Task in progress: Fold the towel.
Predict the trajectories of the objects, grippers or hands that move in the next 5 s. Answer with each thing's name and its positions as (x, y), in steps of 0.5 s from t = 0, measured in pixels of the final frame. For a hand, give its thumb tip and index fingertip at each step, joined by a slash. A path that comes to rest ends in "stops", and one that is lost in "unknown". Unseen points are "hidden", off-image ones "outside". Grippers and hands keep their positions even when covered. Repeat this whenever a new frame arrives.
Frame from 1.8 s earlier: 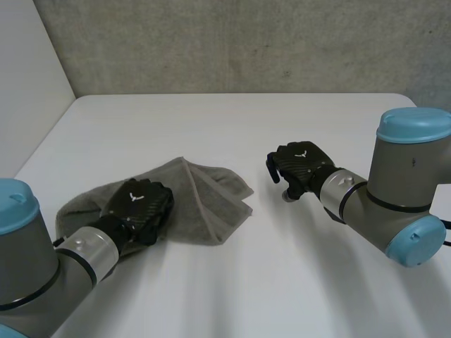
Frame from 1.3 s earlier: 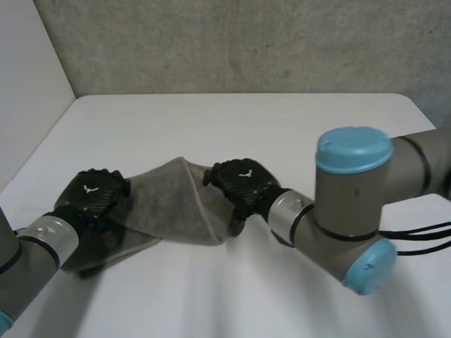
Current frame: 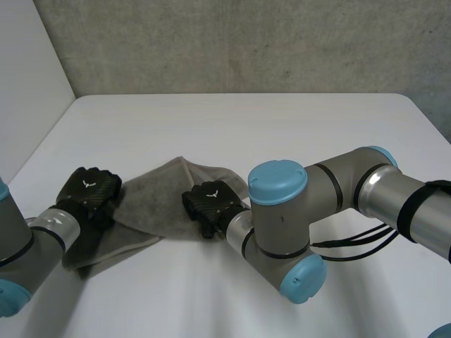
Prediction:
gray towel: (151, 210) (149, 193) (166, 156) (250, 210) (231, 209) (231, 209) (231, 209) (231, 209) (231, 209) (231, 209) (228, 185)
left robot hand: (107, 225)/(115, 202) (116, 151)/(127, 134) (144, 127)/(153, 106) (241, 197)/(258, 142) (199, 169)/(207, 110) (156, 199)/(171, 144) (113, 229)/(135, 179) (90, 244)/(114, 200) (96, 237)/(117, 203) (102, 231)/(121, 205) (90, 180)/(102, 163)
right robot hand: (207, 235)/(192, 215) (204, 135)/(190, 118) (254, 104)/(239, 89) (311, 91)/(299, 75) (318, 103)/(300, 54) (317, 155)/(300, 113) (316, 207)/(300, 173) (314, 238)/(299, 209) (310, 238)/(295, 207) (307, 237)/(290, 206) (309, 177)/(294, 154)

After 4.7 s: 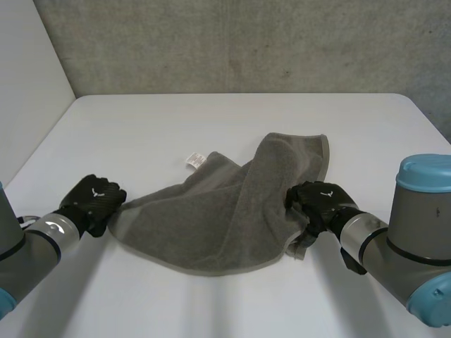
gray towel: (231, 209) (225, 168) (215, 86) (220, 135) (218, 68) (213, 98) (208, 161) (206, 161) (207, 157) (212, 158) (223, 174)
left robot hand: (102, 228)/(121, 204) (82, 147)/(89, 135) (61, 32)/(67, 21) (61, 75)/(66, 59) outside (102, 189)/(109, 175) (85, 190)/(92, 173) (71, 186)/(77, 169) (67, 180)/(72, 164) (59, 170)/(65, 153) (78, 170)/(85, 154)
right robot hand: (305, 237)/(288, 207) (311, 137)/(298, 118) (314, 37)/(297, 14) (316, 63)/(294, 38) outside (283, 184)/(264, 168) (298, 195)/(274, 158) (318, 194)/(297, 153) (335, 181)/(323, 154) (365, 167)/(354, 148) (367, 152)/(354, 134)

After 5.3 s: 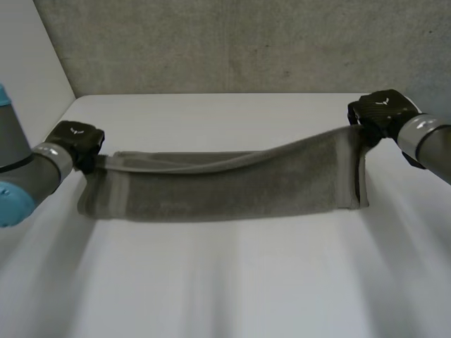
gray towel: (229, 183) (228, 177) (228, 177) (228, 177) (228, 177) (234, 177) (262, 178) (277, 180) (253, 182) (238, 183) (254, 184)
left robot hand: (89, 170)/(97, 155) (107, 170)/(115, 132) (98, 170)/(108, 128) (99, 176)/(108, 135) (95, 186)/(106, 143) (93, 201)/(106, 155) (93, 195)/(104, 149) (97, 195)/(108, 147) (136, 209)/(150, 162) (162, 217)/(179, 169) (163, 214)/(179, 165)
right robot hand: (368, 143)/(354, 125) (353, 150)/(339, 107) (354, 149)/(328, 109) (359, 141)/(331, 105) (354, 174)/(335, 130) (368, 201)/(354, 167) (410, 165)/(400, 145) (398, 127)/(385, 104) (343, 181)/(322, 143) (308, 211)/(288, 175) (330, 195)/(315, 171)

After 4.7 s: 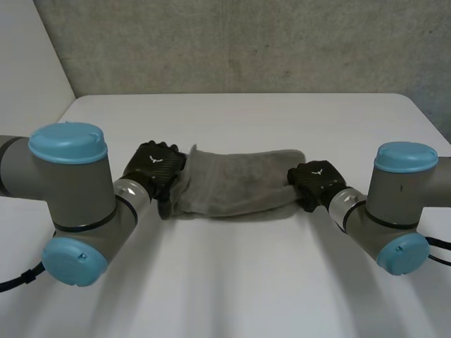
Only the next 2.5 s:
gray towel: (238, 183) (264, 184) (233, 192) (231, 196) stops
left robot hand: (165, 216)/(182, 168) (161, 213)/(178, 164) (161, 173)/(168, 119) (185, 200)/(190, 155) (191, 189)/(193, 142) (171, 123)/(165, 58)
right robot hand: (307, 208)/(292, 183) (345, 187)/(331, 163) (204, 206)/(184, 187) (240, 210)/(220, 174) (282, 180)/(268, 125) (335, 97)/(335, 22)

